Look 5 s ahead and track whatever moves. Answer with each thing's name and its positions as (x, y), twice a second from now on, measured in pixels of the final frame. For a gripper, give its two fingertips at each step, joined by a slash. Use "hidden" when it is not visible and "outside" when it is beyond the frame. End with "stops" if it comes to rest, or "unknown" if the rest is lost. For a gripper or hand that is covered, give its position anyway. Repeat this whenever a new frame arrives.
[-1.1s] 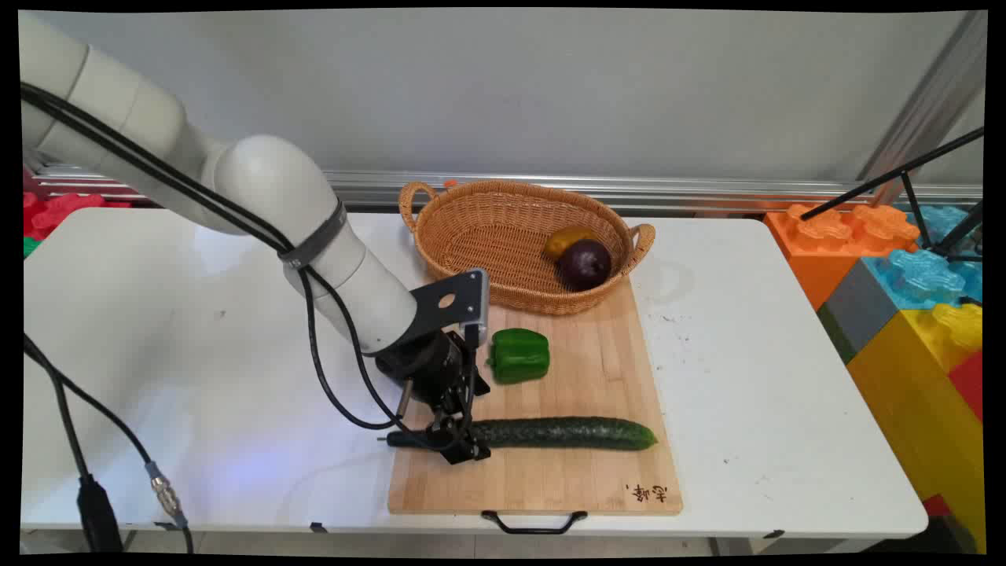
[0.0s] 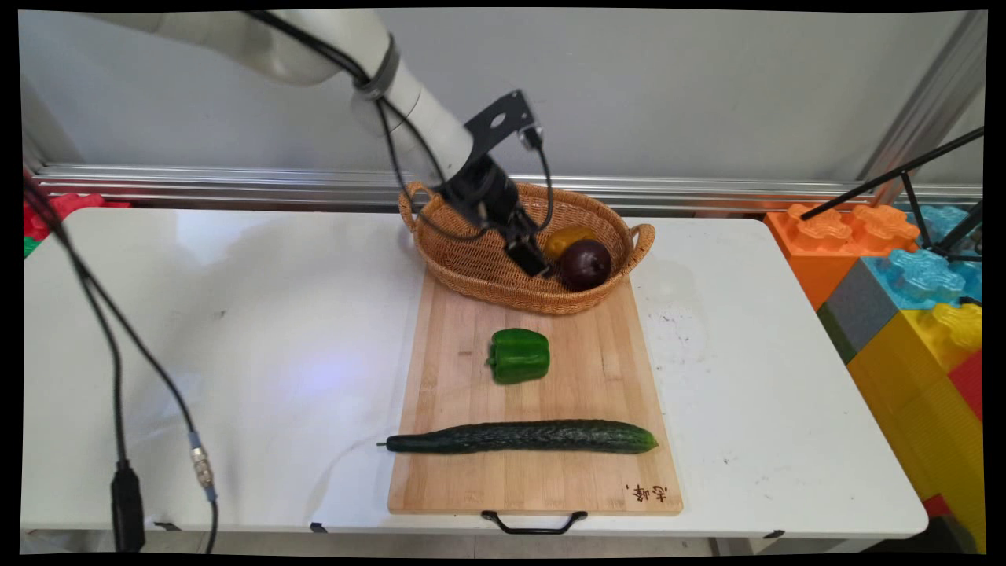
yellow bell pepper: (567, 245) (567, 245) (567, 245) (568, 245) (572, 239) (569, 229) (567, 212) (554, 205) (529, 254) (556, 304) (586, 337)
black robot gripper: (547, 275)/(545, 252) (551, 249)/(548, 228) (549, 250)/(547, 228) (562, 256)/(557, 231) (569, 250)/(564, 226) (569, 240)/(565, 218) (569, 223)/(565, 202) (554, 216)/(551, 193) (526, 265)/(526, 241) (554, 316)/(553, 291) (585, 351)/(581, 325)

